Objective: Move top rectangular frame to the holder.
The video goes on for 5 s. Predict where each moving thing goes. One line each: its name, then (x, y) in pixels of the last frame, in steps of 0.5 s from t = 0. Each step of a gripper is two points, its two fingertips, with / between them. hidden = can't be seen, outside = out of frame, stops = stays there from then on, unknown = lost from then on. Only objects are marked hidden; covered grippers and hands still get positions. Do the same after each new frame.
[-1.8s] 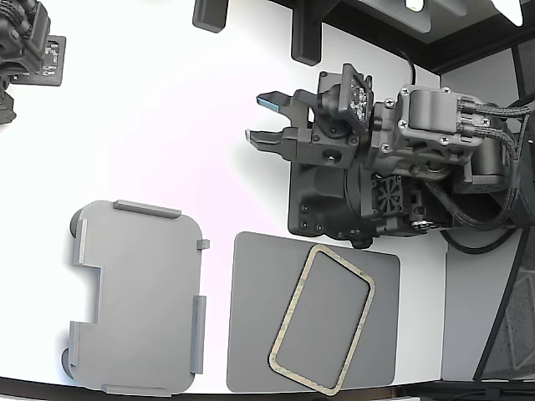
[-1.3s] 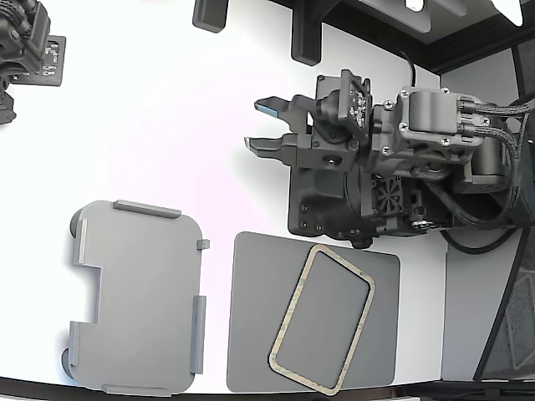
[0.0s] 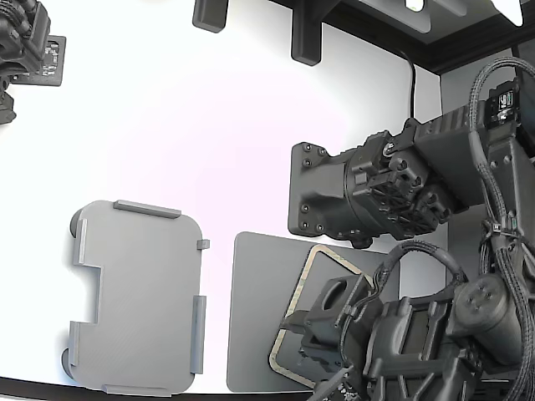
beige rectangular frame: (323, 320) (323, 320) (323, 320) (323, 320) (323, 320) (324, 321) (330, 352) (322, 381) (250, 378) (155, 312) (142, 301)
right gripper: (301, 349)/(282, 324) (297, 345)/(279, 324) (294, 342)/(277, 324) (292, 340)/(275, 325) (288, 336)/(276, 326) (285, 333)/(279, 328) (296, 342)/(289, 338) (297, 347)/(291, 344) (256, 323)/(251, 330) (200, 273)/(198, 278) (190, 266)/(187, 272)

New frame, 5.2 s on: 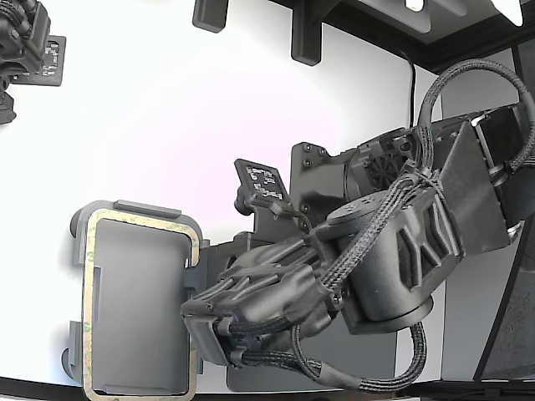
right gripper: (187, 271)/(185, 277) (186, 268)/(184, 274) (188, 267)/(186, 273) (190, 263)/(187, 269) (189, 264)/(186, 270) (189, 261)/(185, 271) (191, 257)/(184, 272) (184, 249)/(172, 265) (180, 230)/(166, 249) (237, 129)/(222, 165) (277, 86)/(261, 127)

